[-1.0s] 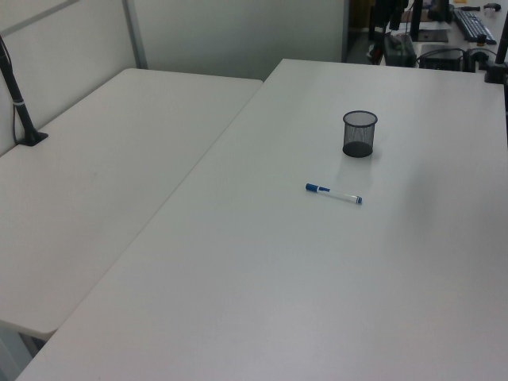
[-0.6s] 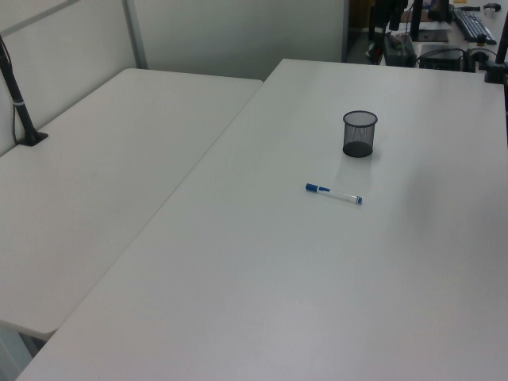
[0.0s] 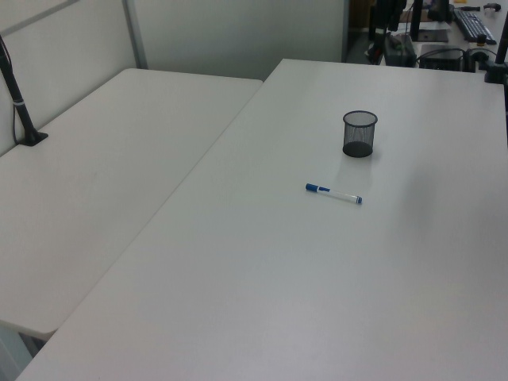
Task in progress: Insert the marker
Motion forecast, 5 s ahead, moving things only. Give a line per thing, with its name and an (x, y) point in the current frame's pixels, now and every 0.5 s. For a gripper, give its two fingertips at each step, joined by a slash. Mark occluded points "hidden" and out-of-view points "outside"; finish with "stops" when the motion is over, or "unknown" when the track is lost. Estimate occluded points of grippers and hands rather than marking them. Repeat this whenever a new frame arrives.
white marker with blue cap: (333, 194) (333, 194) (333, 194) (333, 194) (333, 194) (333, 194) (331, 180) (336, 138) (357, 87) (352, 96) (345, 113)
gripper: (392, 31)/(379, 43) (384, 55)/(380, 70) (359, 105)/(348, 122) (335, 149)/(323, 165) (322, 169)/(313, 180) (319, 183)/(311, 192) (314, 184)/(311, 188) (317, 115)/(314, 118) (342, 74)/(339, 77) (338, 82)/(336, 85) (330, 101)/(327, 104)

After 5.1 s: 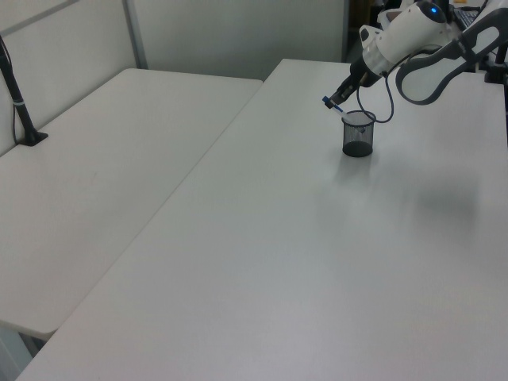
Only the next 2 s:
white marker with blue cap: (344, 115) (349, 121) (356, 127) stops
gripper: (330, 103)/(328, 106) (336, 98)/(330, 105) (348, 75)/(334, 90) (386, 40)/(371, 52) (402, 39)/(389, 51)

